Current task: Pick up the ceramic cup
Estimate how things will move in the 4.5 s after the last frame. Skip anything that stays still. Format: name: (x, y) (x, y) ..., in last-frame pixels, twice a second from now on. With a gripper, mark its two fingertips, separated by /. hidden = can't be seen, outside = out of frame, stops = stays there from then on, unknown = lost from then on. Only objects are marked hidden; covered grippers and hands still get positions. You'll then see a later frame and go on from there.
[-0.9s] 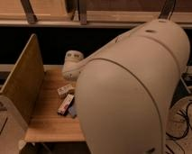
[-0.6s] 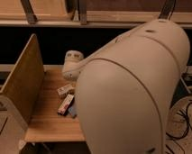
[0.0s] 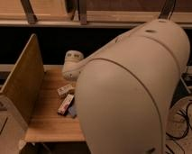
robot's right gripper: (74, 85)/(87, 69) (74, 85)/(87, 69) (74, 85)/(87, 69) (75, 79)/(89, 66) (84, 76)/(100, 66) (84, 79)/(99, 69) (83, 84)/(98, 73) (84, 83)/(99, 73) (87, 82)/(102, 73) (88, 82)/(102, 76)

